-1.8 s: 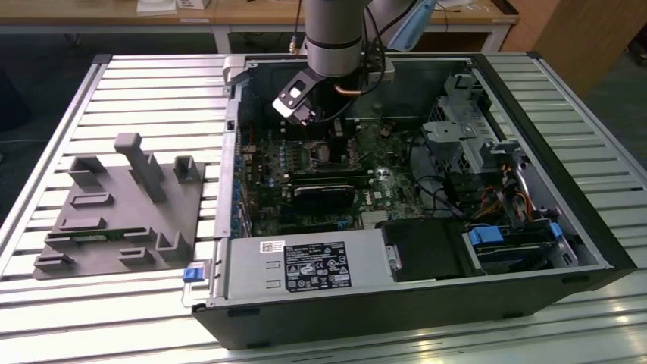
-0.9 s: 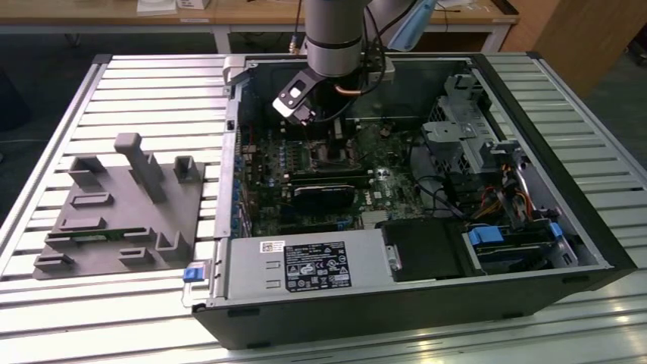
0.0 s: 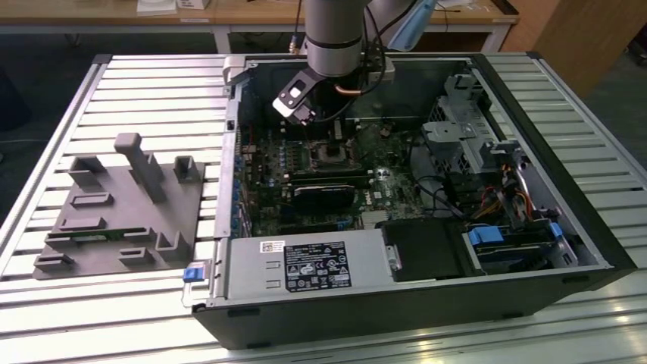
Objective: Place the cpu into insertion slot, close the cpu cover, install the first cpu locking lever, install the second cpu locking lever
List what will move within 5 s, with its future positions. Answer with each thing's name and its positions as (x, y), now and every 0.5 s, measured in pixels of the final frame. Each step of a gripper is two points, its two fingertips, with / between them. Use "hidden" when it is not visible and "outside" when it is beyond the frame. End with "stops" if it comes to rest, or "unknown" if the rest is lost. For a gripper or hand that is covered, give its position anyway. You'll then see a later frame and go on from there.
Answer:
gripper: (334, 159)/(334, 158) (334, 159)/(334, 159) (334, 160)/(334, 159) (334, 160)/(334, 160) (334, 160)/(334, 160) (334, 159)/(334, 159) (335, 157)/(335, 157) (335, 154)/(335, 153) (336, 149)/(336, 149) (336, 143)/(336, 143) (336, 140)/(336, 140)

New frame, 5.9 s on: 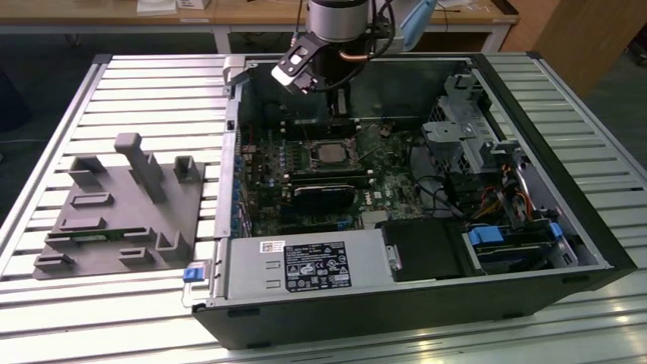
gripper: (338, 140)/(337, 140) (338, 139)/(338, 139) (338, 137)/(338, 137) (338, 137)/(338, 137) (340, 137)/(340, 137) (342, 137)/(342, 137) (346, 137)/(346, 137) (348, 137)/(348, 136) (351, 136)/(351, 136) (354, 136)/(354, 136) (357, 136)/(357, 136)

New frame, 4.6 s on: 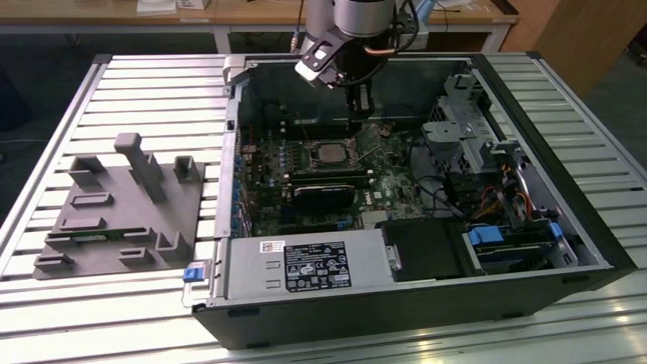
gripper: (355, 136)/(355, 136) (358, 136)/(358, 136) (362, 136)/(362, 136) (368, 135)/(368, 135) (374, 135)/(374, 135) (381, 134)/(381, 134) (387, 134)/(387, 134) (390, 136)/(390, 135) (391, 139)/(391, 139) stops

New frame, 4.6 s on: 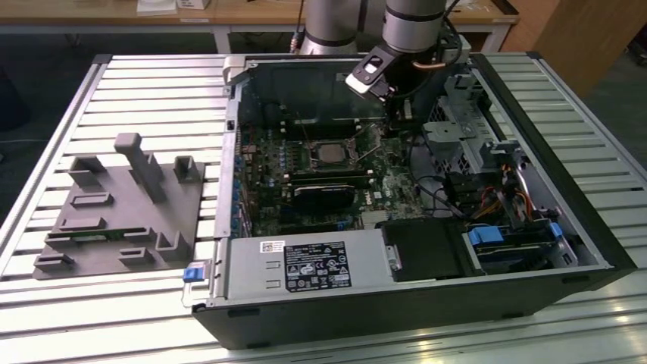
metal CPU socket cover: (367, 142) (367, 142) (367, 142) (367, 142) (365, 140) (363, 139) (360, 138) (357, 136) (353, 136) (346, 136) (336, 147)
gripper: (390, 142)/(390, 142) (390, 142)/(390, 142) (389, 142)/(389, 142) (386, 142)/(386, 142) (382, 143)/(382, 142) (378, 143)/(378, 143) (374, 143)/(374, 143) (370, 143)/(370, 143) (365, 144)/(365, 143) (359, 144)/(359, 144) (354, 145)/(354, 144)

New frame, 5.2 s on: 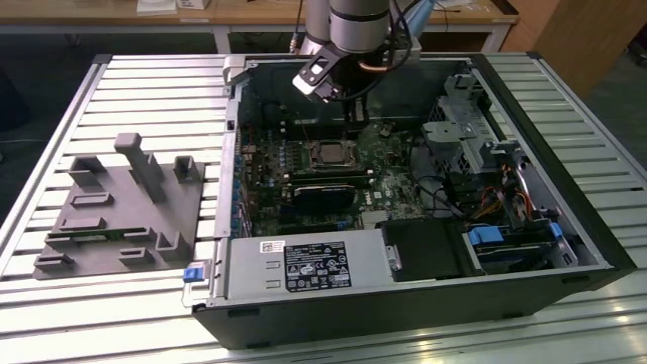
gripper: (352, 145)/(352, 144) (348, 145)/(347, 145) (345, 147)/(344, 147) (341, 149)/(340, 148) stops

